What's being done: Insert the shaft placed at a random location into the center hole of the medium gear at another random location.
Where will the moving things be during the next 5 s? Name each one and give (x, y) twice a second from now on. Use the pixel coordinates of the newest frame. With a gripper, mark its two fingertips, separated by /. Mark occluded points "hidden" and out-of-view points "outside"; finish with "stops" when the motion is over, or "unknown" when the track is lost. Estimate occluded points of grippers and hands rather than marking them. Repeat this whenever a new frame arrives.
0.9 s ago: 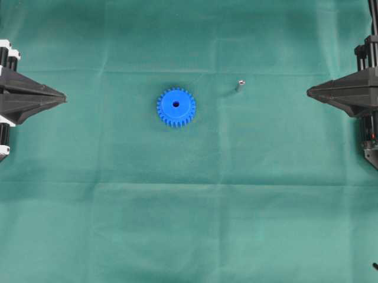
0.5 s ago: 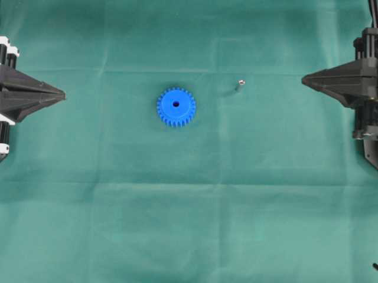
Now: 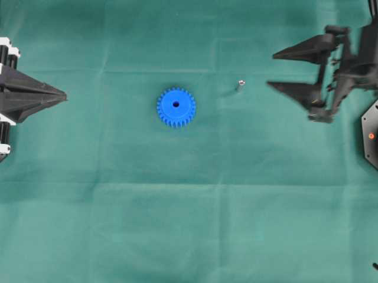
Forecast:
small metal shaft: (240, 86) (240, 86) (240, 86) (240, 86) (239, 83) (237, 78) (227, 80) (199, 87) (182, 89) (178, 94) (178, 95)
robot's right gripper: (263, 85)/(270, 51) (239, 87)/(247, 57) (233, 89)/(241, 62) (236, 80)/(239, 72) (235, 79)/(237, 75) (234, 70)/(236, 66) (232, 73)/(233, 68) (194, 81)/(195, 76) (172, 82)/(173, 77) (170, 87)/(170, 82) (169, 89)/(170, 84)

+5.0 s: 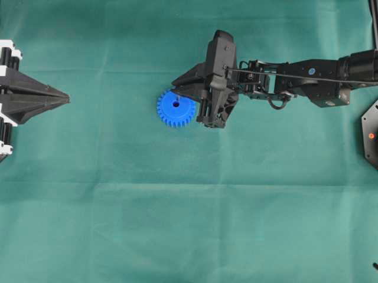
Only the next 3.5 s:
small metal shaft: (178, 96) (175, 93) (176, 97) (176, 101) stops
robot's right gripper: (169, 89)/(170, 84) (166, 87)/(167, 82) (167, 94)/(168, 89) (168, 95)/(169, 91) (168, 99)/(168, 95) (168, 101)/(169, 97) (168, 101)/(169, 97) (165, 113)/(169, 86)

